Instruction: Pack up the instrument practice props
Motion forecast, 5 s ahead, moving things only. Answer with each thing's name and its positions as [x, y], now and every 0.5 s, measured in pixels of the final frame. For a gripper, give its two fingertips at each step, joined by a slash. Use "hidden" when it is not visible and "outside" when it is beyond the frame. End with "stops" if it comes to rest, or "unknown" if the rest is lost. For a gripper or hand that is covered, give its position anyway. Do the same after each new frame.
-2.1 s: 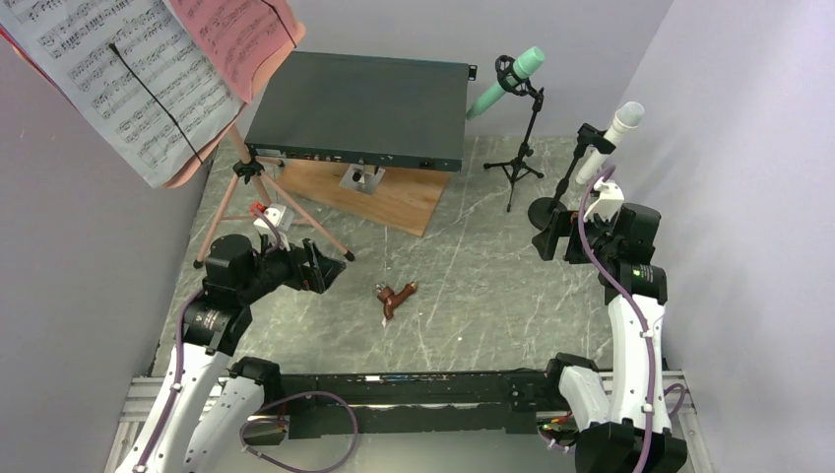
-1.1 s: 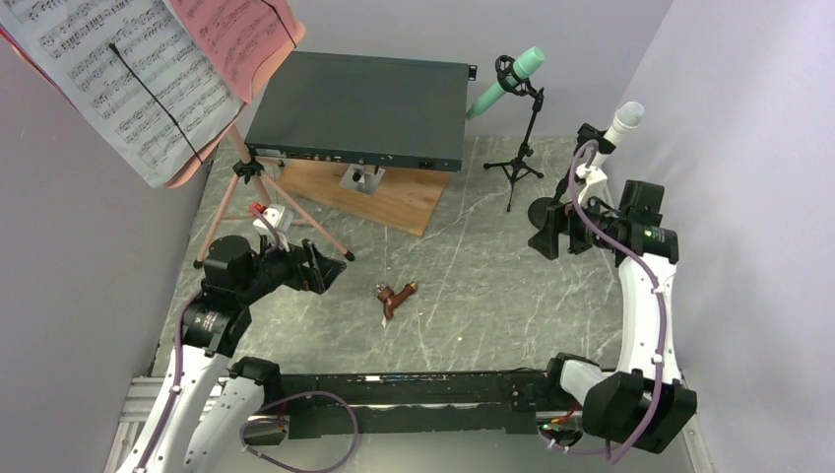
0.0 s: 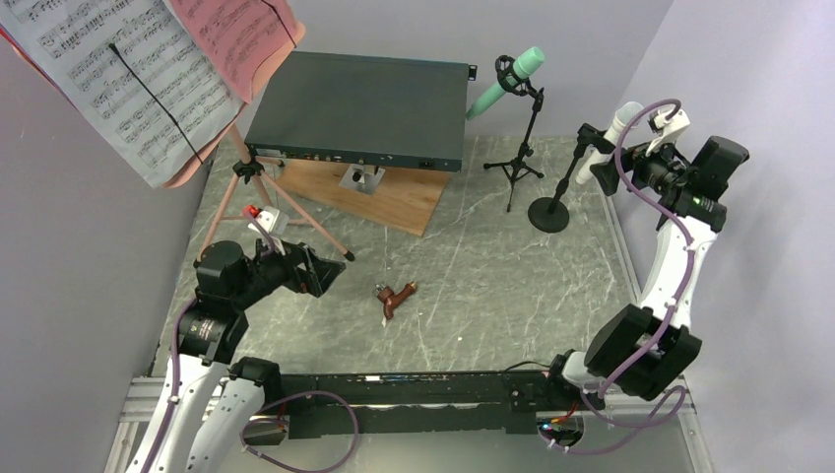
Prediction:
white microphone: [609, 142] [608, 142] [607, 142] [598, 150] [585, 159] [538, 190] [521, 221] [523, 240] stops
black round-base microphone stand: [564, 186] [564, 186] [564, 186] [559, 190] [552, 199] [510, 241] [488, 266] [485, 279] stops
robot's left gripper: [314, 251]/[343, 263] [313, 249]/[342, 262] [313, 247]/[342, 260] [314, 248]/[342, 260] [320, 247]/[347, 261] [332, 251]/[353, 267] [355, 261]/[372, 283] [408, 273]/[422, 306] [454, 251]/[463, 295] [482, 218]/[487, 261] [493, 219]/[499, 259]
robot's right gripper: [592, 166]/[627, 149] [590, 164]/[620, 143] [588, 152]/[612, 132] [585, 148]/[597, 135] [568, 162]/[577, 149] [519, 193]/[525, 177] [496, 239]/[498, 221] [501, 259]/[505, 234] [510, 265]/[521, 230] [521, 252]/[534, 218] [525, 244]/[538, 212]

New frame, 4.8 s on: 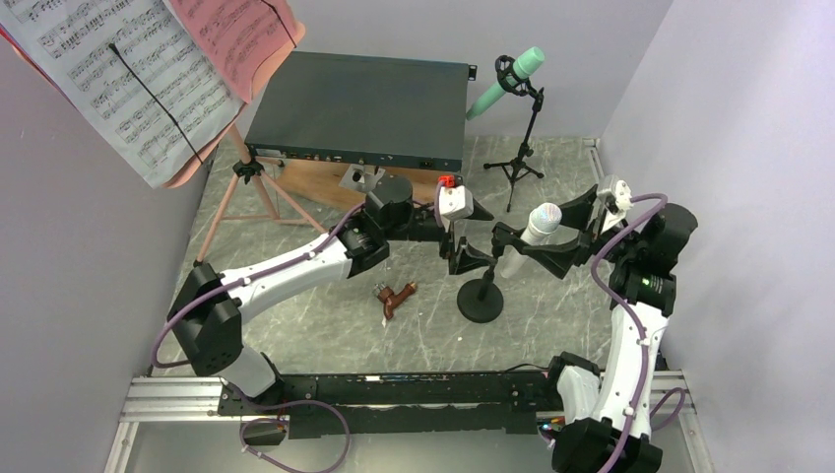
white microphone: [528, 239] [528, 237] [528, 235] [532, 236] [537, 231] [539, 217] [539, 201] [515, 183] [490, 185] [479, 189] [472, 199]
robot's left gripper: [493, 219]/[497, 261] [494, 214]/[502, 254] [504, 217]/[511, 253] [510, 231]/[510, 235] [502, 226]/[505, 237] [501, 229]/[505, 241] [488, 212]/[503, 250] [454, 185]/[480, 208] [463, 175]/[493, 191] [471, 180]/[491, 189] [477, 191]/[485, 195]
robot's right gripper: [524, 247]/[538, 213] [529, 235]/[535, 218] [528, 233]/[533, 218] [528, 232]/[533, 217] [532, 224]/[537, 210] [552, 209]/[559, 196] [562, 179]/[570, 172] [506, 162]/[513, 155] [479, 167]/[484, 160] [474, 172]/[478, 166] [472, 180]/[478, 168]

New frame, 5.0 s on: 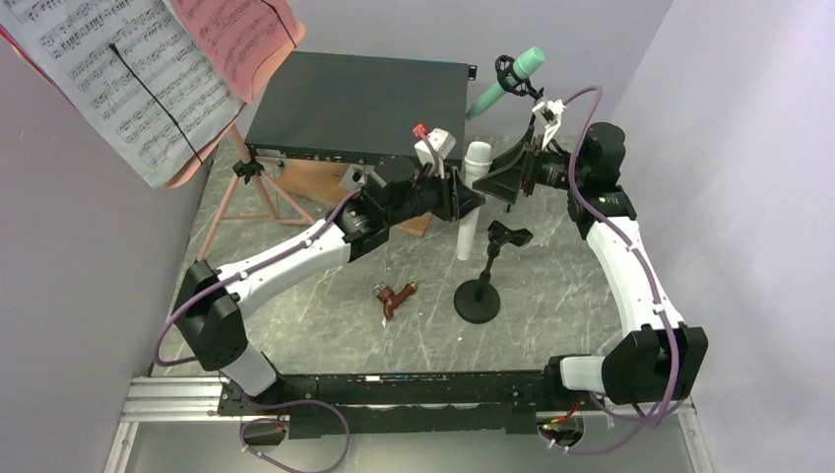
white microphone: [471, 200] [426, 232] [368, 279] [310, 299] [279, 280] [264, 274] [258, 274] [259, 277] [243, 253] [234, 236] [234, 236]
robot's left gripper: [474, 194]/[482, 198] [429, 226]/[438, 231] [365, 271]/[376, 273] [306, 294]/[317, 289] [273, 282]/[282, 275] [245, 267]/[260, 253] [246, 277]/[265, 259] [272, 307]/[286, 289] [270, 293]/[276, 286] [240, 270]/[262, 252] [261, 262]/[288, 242]
robot's right gripper: [472, 183]/[479, 168] [503, 205]/[514, 176] [534, 205]/[559, 184] [547, 215]/[573, 204] stops

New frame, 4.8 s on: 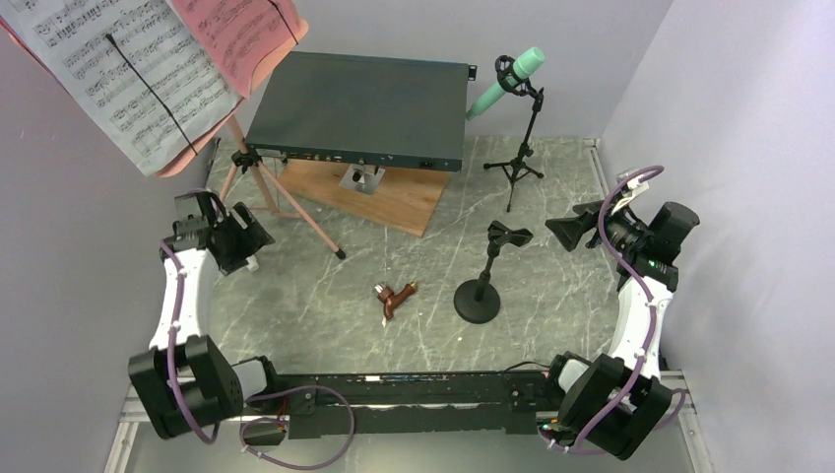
black round-base microphone stand: [485, 276] [485, 276] [485, 276] [485, 276] [485, 276] [485, 276] [485, 276] [487, 273] [493, 266] [498, 259] [503, 252]
robot's left gripper: [247, 261]/[272, 241] [285, 261]/[308, 246] [320, 263]/[332, 253] [376, 273]/[393, 286] [433, 260]/[453, 289] [469, 256]/[486, 286] [487, 261]/[497, 281] [491, 275]/[492, 278] [485, 254]/[490, 258] [506, 247]/[512, 250] [504, 250]/[510, 252]
robot's right gripper: [548, 220]/[573, 206] [546, 226]/[572, 210] [527, 273]/[544, 250] [520, 285]/[534, 257] [518, 287]/[531, 258] [518, 287]/[531, 258] [518, 287]/[531, 258] [518, 288]/[531, 258] [499, 303]/[502, 271] [496, 290]/[497, 272] [496, 279]/[497, 275]

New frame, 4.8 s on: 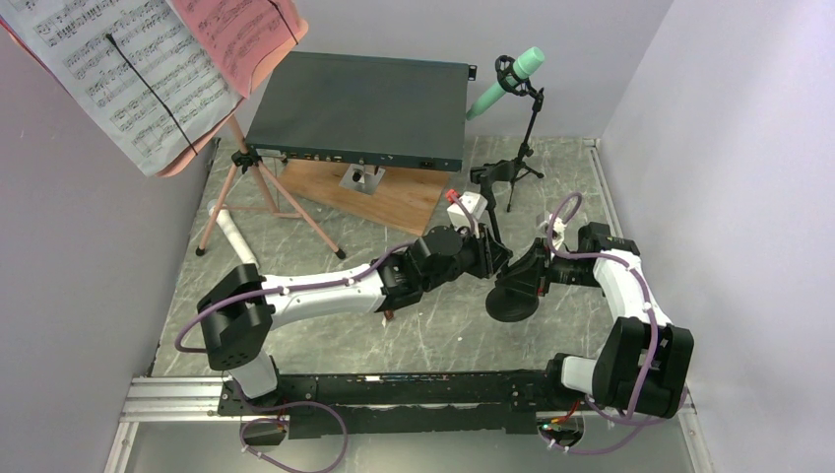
robot's left gripper: [504, 250]/[510, 252] [507, 247]/[512, 250] [503, 245]/[511, 245] [473, 257]/[508, 258] [474, 267]/[495, 292] [488, 247]/[507, 271] [502, 243]/[512, 255] [508, 246]/[511, 248] [502, 243]/[510, 241] [468, 253]/[493, 264] [498, 245]/[510, 261]
robot's right gripper: [496, 279]/[497, 276] [496, 277]/[497, 273] [500, 273]/[502, 270] [503, 265]/[505, 261] [500, 274]/[501, 269] stops

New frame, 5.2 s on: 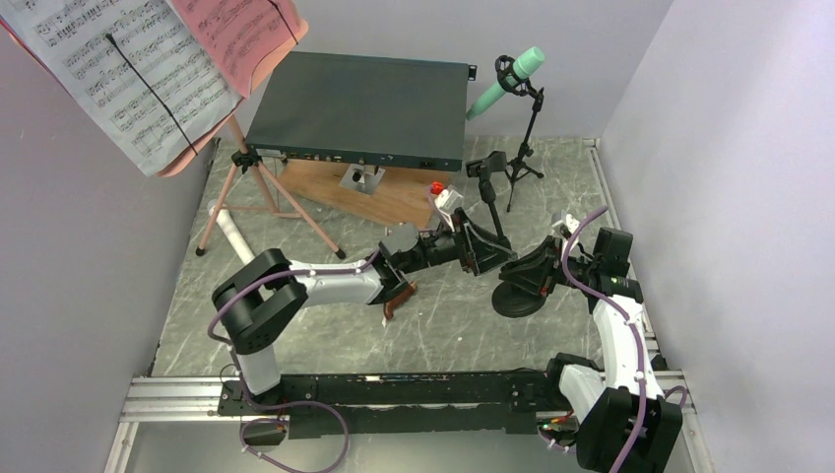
black round-base microphone stand: [505, 247] [510, 243] [510, 242] [509, 244] [509, 248] [510, 259] [509, 265] [503, 269] [483, 272] stops
robot's left gripper: [509, 245]/[516, 255] [514, 244]/[519, 246] [500, 247]/[515, 247] [465, 274]/[491, 296] [482, 266]/[499, 302] [488, 236]/[505, 278] [506, 242]/[519, 271] [510, 251]/[513, 255] [485, 254]/[489, 260] [486, 262]/[490, 267] [455, 266]/[474, 291]
robot's right gripper: [500, 272]/[501, 268] [502, 271]/[504, 267] [503, 269]/[505, 265] [500, 280]/[501, 275] [510, 256]/[511, 249] [504, 264]/[505, 257] [499, 273]/[500, 267] [498, 272]/[498, 266] [498, 284]/[505, 251] [510, 277]/[524, 250] [506, 288]/[517, 258]

